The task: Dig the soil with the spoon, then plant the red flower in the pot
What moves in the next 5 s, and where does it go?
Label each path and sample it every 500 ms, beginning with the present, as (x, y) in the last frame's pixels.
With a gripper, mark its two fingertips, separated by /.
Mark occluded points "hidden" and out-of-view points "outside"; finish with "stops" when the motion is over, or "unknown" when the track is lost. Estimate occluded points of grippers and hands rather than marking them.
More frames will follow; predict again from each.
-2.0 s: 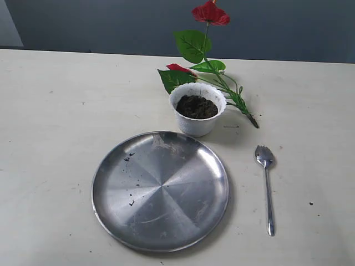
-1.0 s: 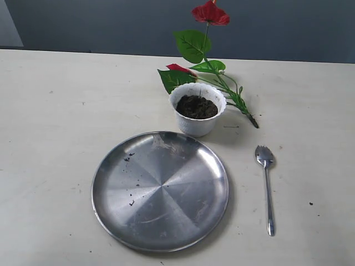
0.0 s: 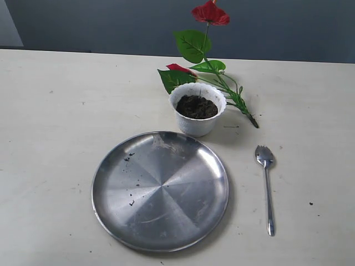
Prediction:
metal spoon: (267, 187) (267, 187) (267, 187) (267, 187) (267, 187) (280, 172) (250, 97) (236, 91) (232, 100) (232, 102) (232, 104)
robot's right gripper: outside outside (316, 122)/(316, 122) (254, 156)/(262, 156) (260, 177)/(280, 175) (274, 183)/(276, 183) (251, 84)/(252, 82) (231, 92)/(231, 90) (226, 107)/(226, 105) (237, 103)/(237, 101) (227, 102)/(227, 100)

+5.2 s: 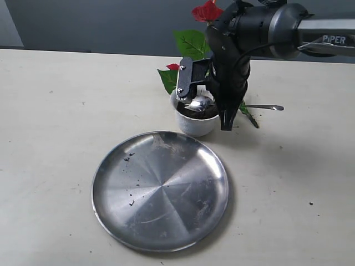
metal spoon: (232, 105) (237, 92) (230, 105) (183, 144) (159, 174) (154, 189) (152, 196) stops
red flower with green leaves: (207, 63) (207, 63) (207, 63) (207, 63) (207, 63) (207, 63) (207, 63) (207, 62) (207, 52) (214, 14) (228, 6)
robot's right gripper: (228, 108)/(228, 106) (224, 97)/(225, 95) (228, 94)/(229, 93) (180, 146)/(181, 145) (155, 171)/(156, 169) (162, 129)/(174, 117) (227, 79)/(239, 73) (216, 81)/(228, 75) (219, 82)/(220, 81) (223, 16)/(224, 16) outside

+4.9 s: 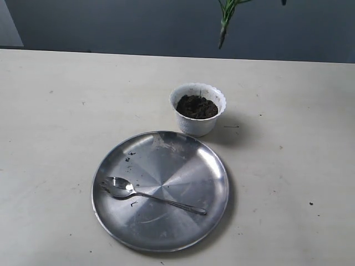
red flower with green leaves: (229, 3) (226, 17) (223, 31) (215, 48) (208, 57) (206, 62) (211, 66) (213, 71) (218, 71) (223, 71) (233, 67)
robot's right gripper: outside (245, 18)/(247, 18) (200, 43)/(201, 42) (192, 77)/(192, 77) (185, 92)/(190, 88) (181, 99)/(192, 92) (179, 103)/(195, 94) (183, 107)/(201, 98) (187, 108)/(204, 99) (189, 110)/(206, 101) (199, 104)/(212, 99)

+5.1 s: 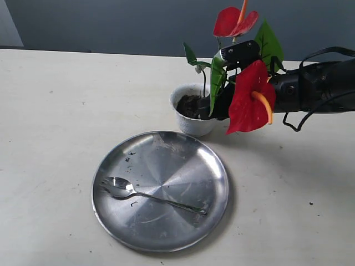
red flower with green leaves: (235, 66) (236, 64) (226, 54) (225, 44) (234, 28) (216, 24) (191, 41) (170, 55) (167, 56) (166, 60) (168, 60)
robot's right gripper: (199, 106)/(212, 100) (206, 99)/(208, 98) (197, 80)/(198, 79) (197, 62)/(199, 60) (230, 37)/(232, 35) (212, 47)/(214, 46) (194, 74)/(195, 72) (179, 93)/(181, 92) (169, 105)/(182, 95) stops

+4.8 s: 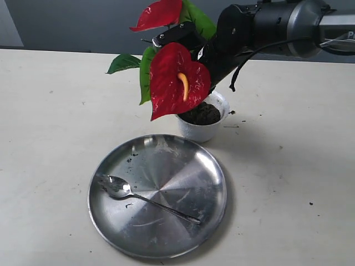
red flower with green leaves: (168, 60) (168, 60) (168, 55) (169, 54) (176, 46) (175, 53) (174, 55) (170, 54) (168, 56) stops
robot's right gripper: (171, 105)/(184, 96) (171, 106)/(185, 96) (173, 98)/(187, 88) (172, 94)/(186, 84) (179, 77)/(181, 76) (187, 83)/(188, 81) (186, 95)/(188, 93) (187, 98)/(197, 91) (192, 103)/(201, 97) (244, 117)/(246, 116) (314, 143)/(315, 143)

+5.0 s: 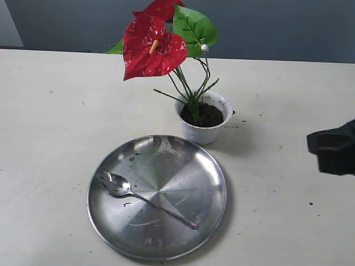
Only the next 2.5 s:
robot's right gripper: (314, 143)/(315, 143) outside outside outside outside outside

